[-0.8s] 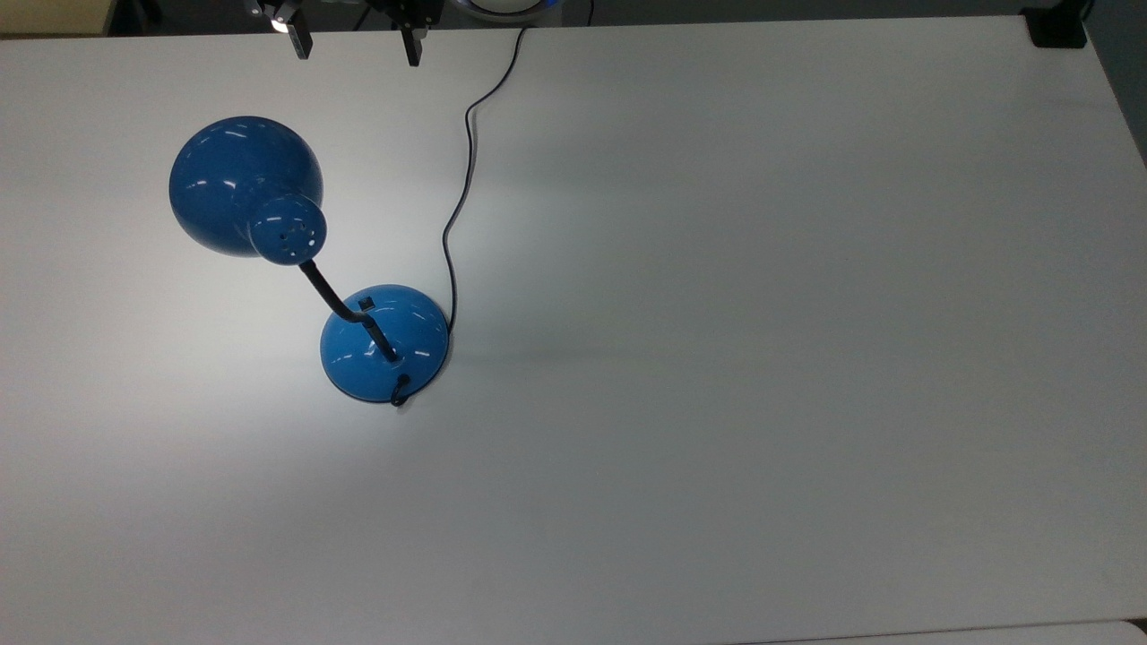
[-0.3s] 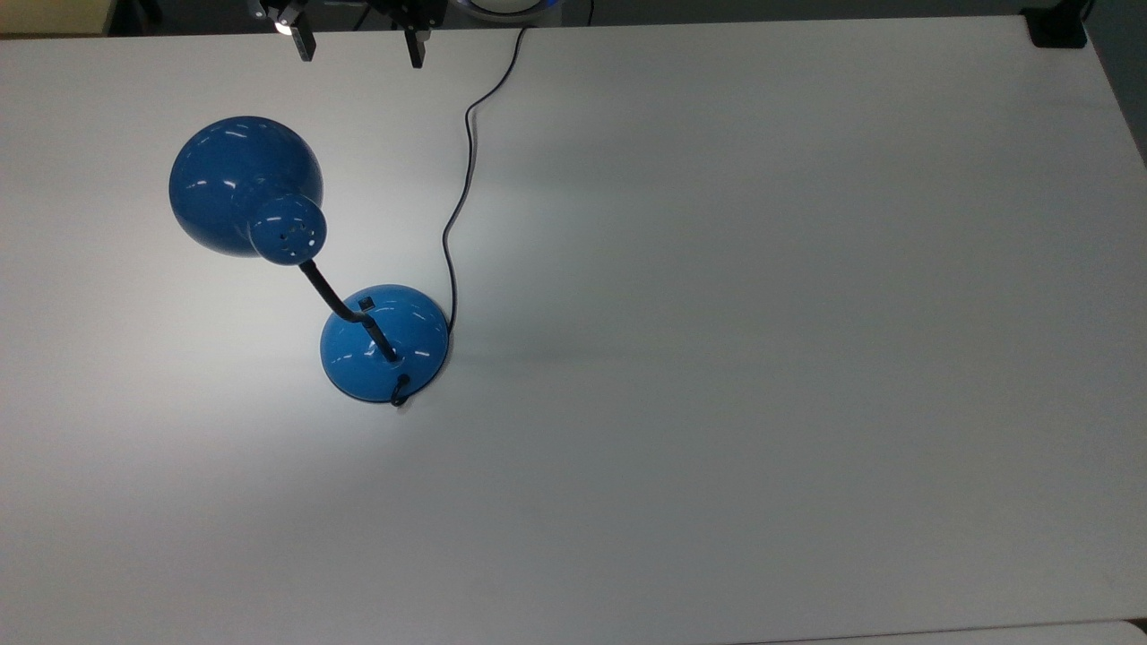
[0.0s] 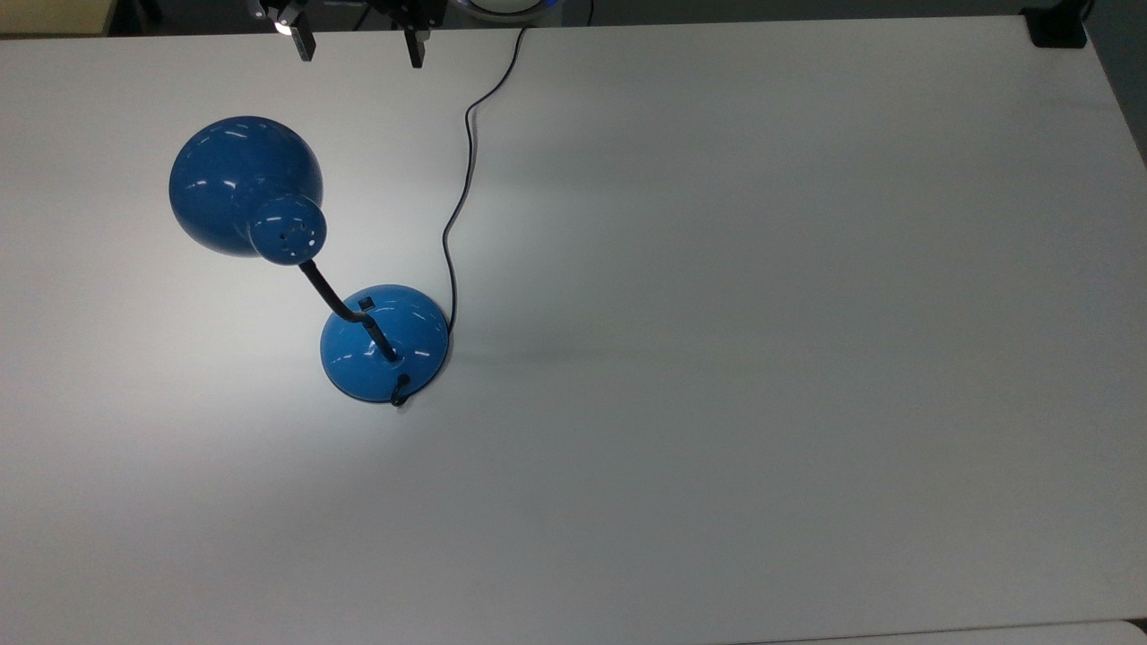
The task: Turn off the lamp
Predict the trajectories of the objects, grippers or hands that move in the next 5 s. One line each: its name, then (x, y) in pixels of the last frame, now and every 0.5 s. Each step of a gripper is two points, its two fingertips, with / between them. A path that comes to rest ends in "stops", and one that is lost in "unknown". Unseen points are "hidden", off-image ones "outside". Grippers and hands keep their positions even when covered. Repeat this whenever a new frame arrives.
gripper: (314, 58)/(411, 70) (287, 47)/(386, 31) (320, 126)/(350, 121) (332, 233)/(333, 233) (333, 284)/(334, 284) (353, 298)/(354, 298) (362, 311)/(363, 311) (387, 272)/(387, 272) (334, 150)/(379, 148) (311, 81)/(405, 77) (301, 81)/(400, 86)

